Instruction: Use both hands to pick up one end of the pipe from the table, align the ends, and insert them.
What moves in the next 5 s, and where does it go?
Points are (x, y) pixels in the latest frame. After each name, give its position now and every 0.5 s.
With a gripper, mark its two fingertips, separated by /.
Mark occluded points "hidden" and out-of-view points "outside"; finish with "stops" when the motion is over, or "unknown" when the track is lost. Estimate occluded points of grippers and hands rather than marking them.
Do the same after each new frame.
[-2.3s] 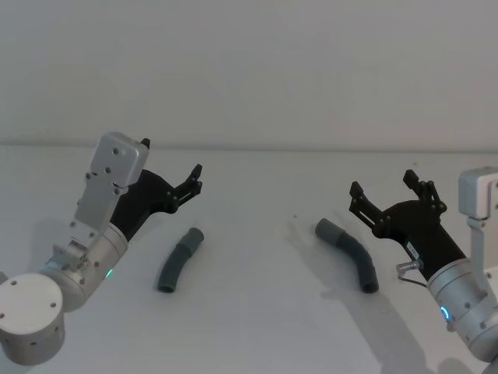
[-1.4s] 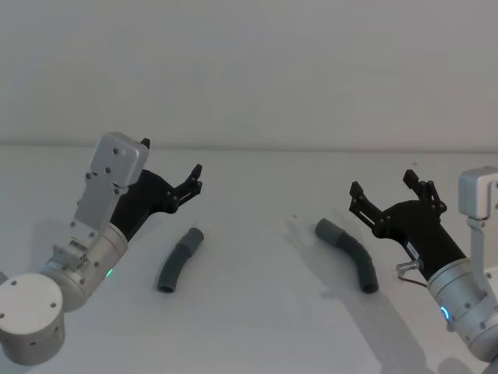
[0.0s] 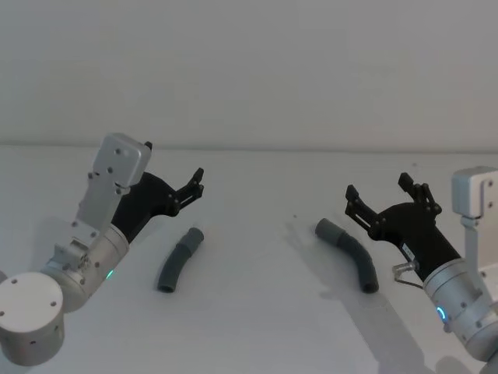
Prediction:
robot's left gripper: (152, 146)/(200, 173) (155, 168)/(201, 196) (151, 182)/(196, 210) (156, 199)/(200, 227) (161, 213)/(205, 237) (163, 223)/(207, 245) (164, 231)/(208, 251) (166, 234)/(209, 254) (169, 235)/(213, 255) (172, 235)/(215, 255) (174, 235)/(217, 255)
robot's right gripper: (351, 187)/(403, 174) (338, 215)/(387, 200) (331, 228)/(378, 213) (331, 232)/(377, 216) (330, 235)/(376, 220) (331, 239)/(376, 225) (332, 242)/(377, 229) (333, 243)/(377, 231) (333, 243)/(377, 231) (332, 249)/(376, 236) (332, 251)/(375, 237)

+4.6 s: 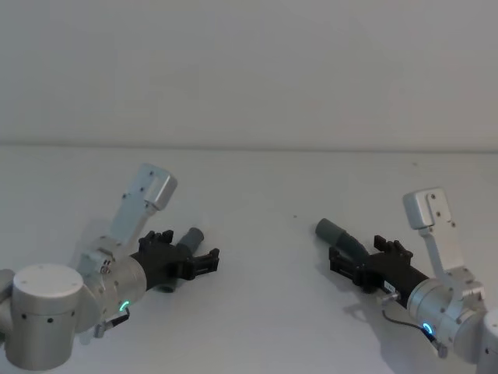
gray hose with white connector: (181, 255) (181, 255) (181, 255) (180, 256) (181, 257) (181, 258) (182, 259) (186, 251) (193, 233) (200, 214) (202, 216)
gray hose with wide socket: (350, 251) (350, 251) (350, 251) (350, 251) (350, 251) (350, 252) (351, 252) (354, 244) (357, 226) (360, 208) (355, 222)
robot's left gripper: (172, 235)/(215, 255) (175, 235)/(218, 255) (174, 238)/(217, 258) (178, 244)/(212, 261) (181, 247)/(207, 260) (183, 249)/(205, 260) (185, 251)/(203, 260) (187, 250)/(203, 259) (195, 226)/(210, 237) (205, 200)/(218, 214) (208, 198)/(220, 213)
robot's right gripper: (332, 249)/(376, 237) (332, 251)/(375, 237) (332, 252)/(375, 238) (331, 253)/(374, 238) (331, 253)/(375, 239) (340, 250)/(365, 241) (350, 247)/(358, 245) (351, 246)/(358, 244) (358, 219)/(365, 217) (362, 203)/(367, 200) (357, 217)/(361, 212)

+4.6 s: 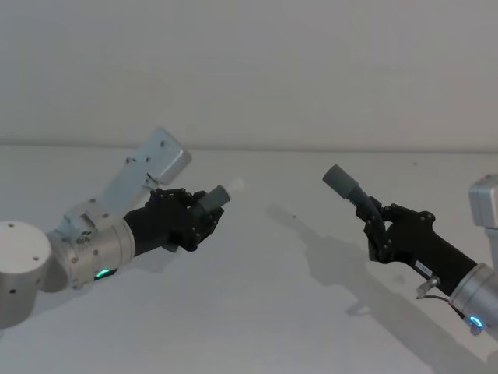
gray hose with white connector: (202, 210) (202, 218) (202, 225) (203, 235) (204, 246) (205, 253) (208, 256) (212, 259) (216, 259) (219, 259) (224, 262)
gray hose with wide socket: (361, 205) (354, 226) (347, 248) (340, 262) (336, 257) (333, 257) (330, 260) stops
robot's left gripper: (206, 198)/(219, 213) (209, 198)/(220, 214) (212, 207)/(222, 224) (217, 225)/(224, 242) (217, 241)/(223, 258) (218, 247)/(224, 265) (222, 249)/(227, 267) (226, 253)/(231, 271) (231, 254)/(236, 272) (233, 254)/(238, 272) (237, 257)/(242, 274)
robot's right gripper: (362, 204)/(367, 200) (356, 221)/(360, 215) (348, 251)/(351, 243) (341, 266)/(344, 257) (336, 252)/(340, 244) (333, 258)/(336, 250) (331, 265)/(334, 257) (328, 266)/(331, 258) (328, 265)/(331, 257) (329, 267)/(332, 259) (329, 269)/(332, 262)

